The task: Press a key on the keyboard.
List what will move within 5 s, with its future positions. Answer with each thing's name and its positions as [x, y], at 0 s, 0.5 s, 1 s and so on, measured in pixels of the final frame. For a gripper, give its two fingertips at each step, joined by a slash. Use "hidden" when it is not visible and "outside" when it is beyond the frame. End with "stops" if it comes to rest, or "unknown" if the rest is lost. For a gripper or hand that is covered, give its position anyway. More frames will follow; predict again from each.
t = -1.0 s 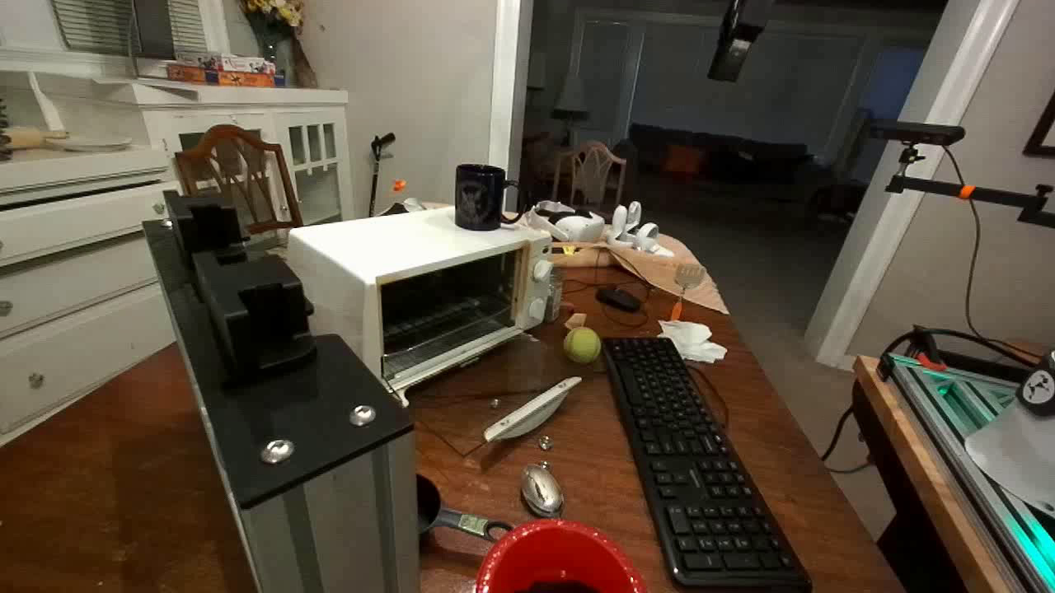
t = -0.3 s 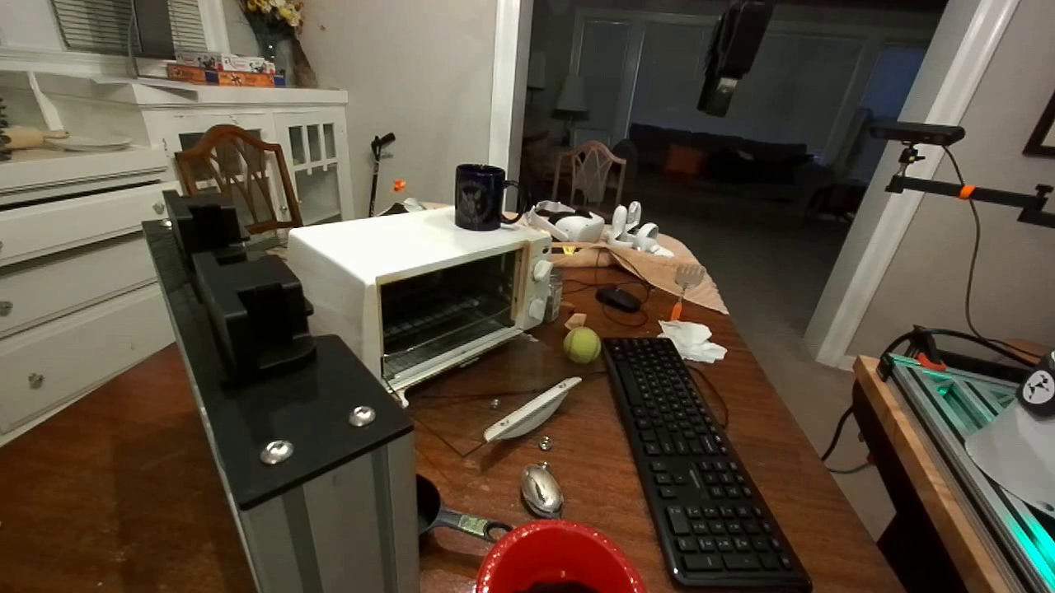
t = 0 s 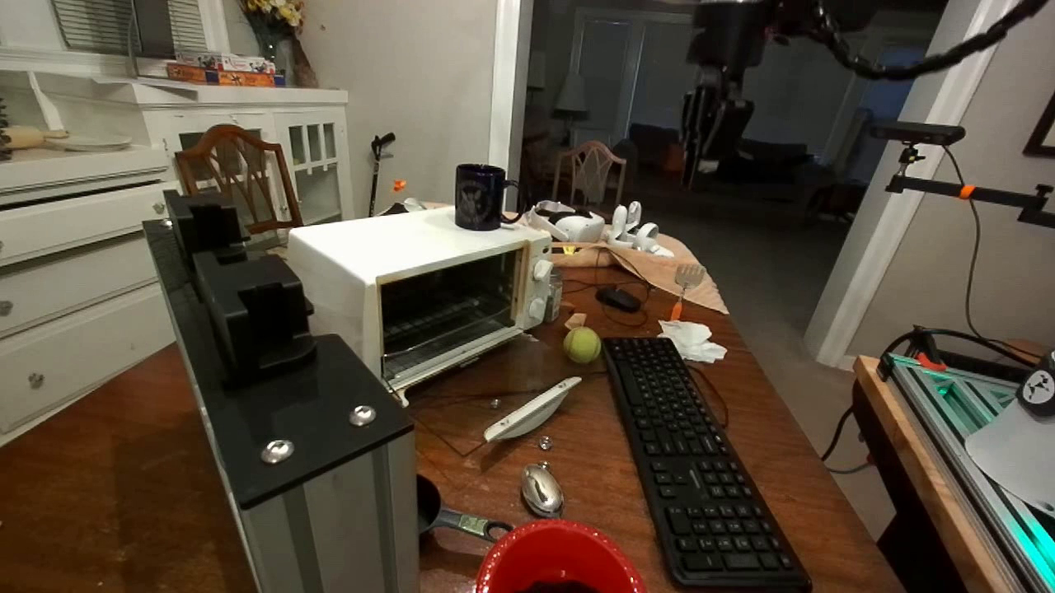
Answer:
gripper: [689, 186]/[698, 193] [646, 270]/[646, 270] [631, 301]/[631, 301] [641, 316]/[641, 316] [671, 375]/[672, 376] [676, 419]/[677, 420] [670, 427]/[670, 427] [674, 428]/[674, 429] [683, 436]/[683, 437] stops

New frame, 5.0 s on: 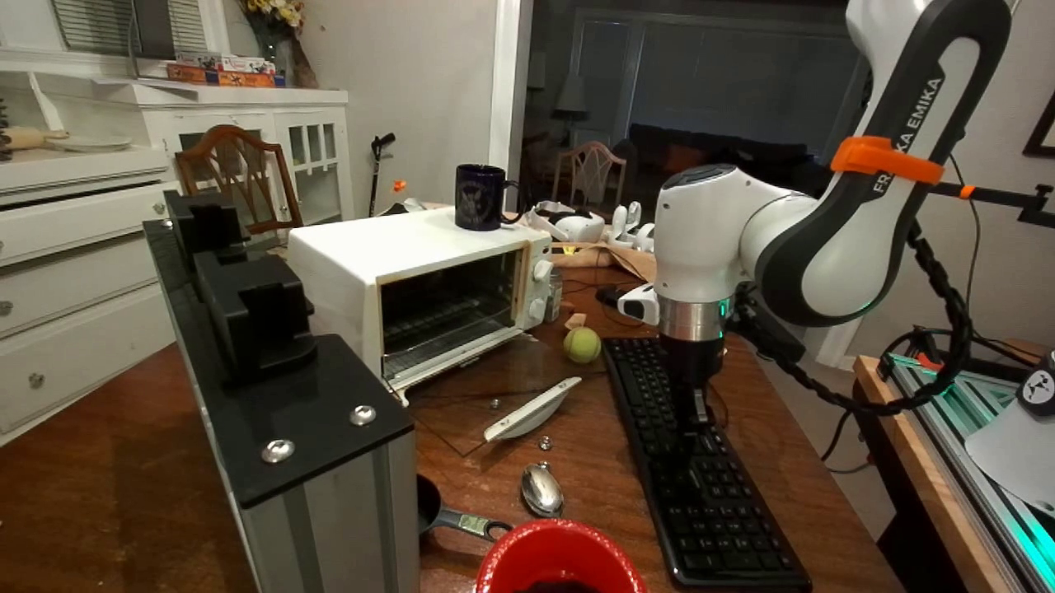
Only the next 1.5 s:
gripper: [685, 441]/[685, 442] [685, 441]/[685, 441] [688, 411]/[688, 411] [690, 348]/[698, 367]

